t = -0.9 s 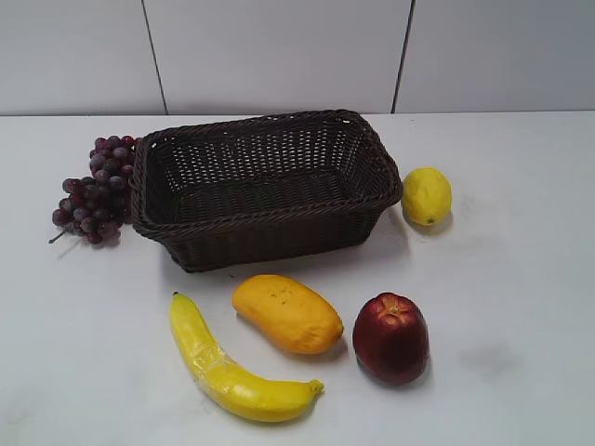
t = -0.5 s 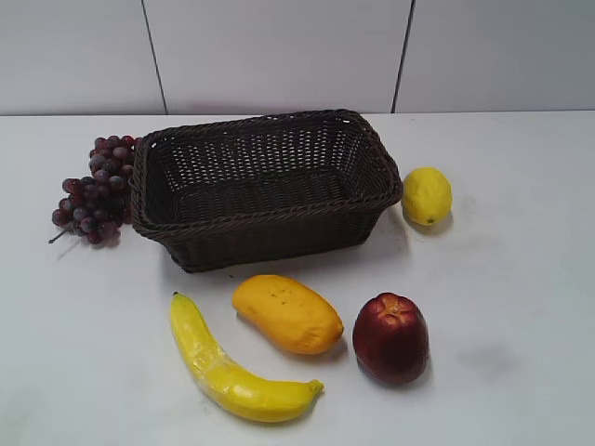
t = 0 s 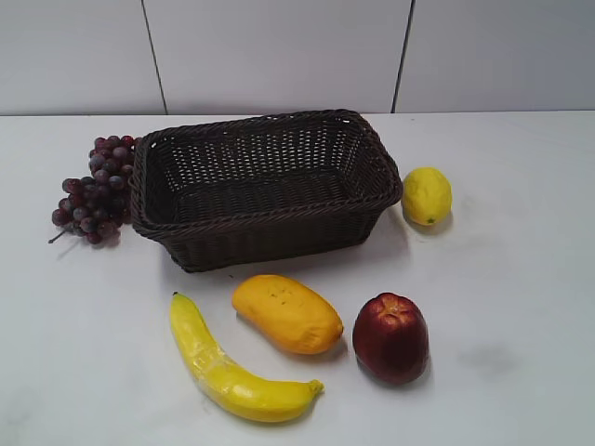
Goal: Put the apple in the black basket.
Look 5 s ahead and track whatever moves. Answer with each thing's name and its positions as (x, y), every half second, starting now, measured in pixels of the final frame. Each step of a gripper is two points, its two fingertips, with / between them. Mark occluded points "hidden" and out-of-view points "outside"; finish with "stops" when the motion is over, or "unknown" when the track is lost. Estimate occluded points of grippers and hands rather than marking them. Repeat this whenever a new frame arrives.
dark red apple: (390, 338) (390, 338) (390, 338) (390, 338) (390, 338) (390, 338) (369, 291) (330, 208) (291, 124) (271, 112) (267, 167)
robot's left gripper: outside outside (19, 157)/(64, 196) (240, 207)/(275, 256) (361, 253)/(398, 307) (384, 295)/(426, 345) (382, 313)/(420, 360) (387, 283)/(427, 329) (328, 82)/(369, 113) (221, 97)/(259, 113) (243, 167)/(277, 181)

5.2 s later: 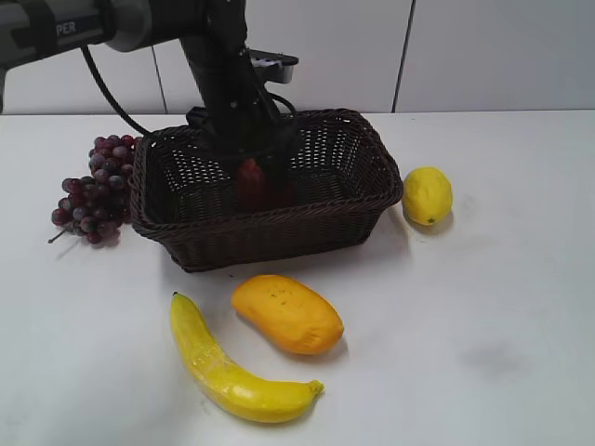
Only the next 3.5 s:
robot's left gripper: (253, 173)/(287, 185) (256, 148)/(299, 160) (179, 36)/(227, 46) outside/(42, 125) outside outside outside outside

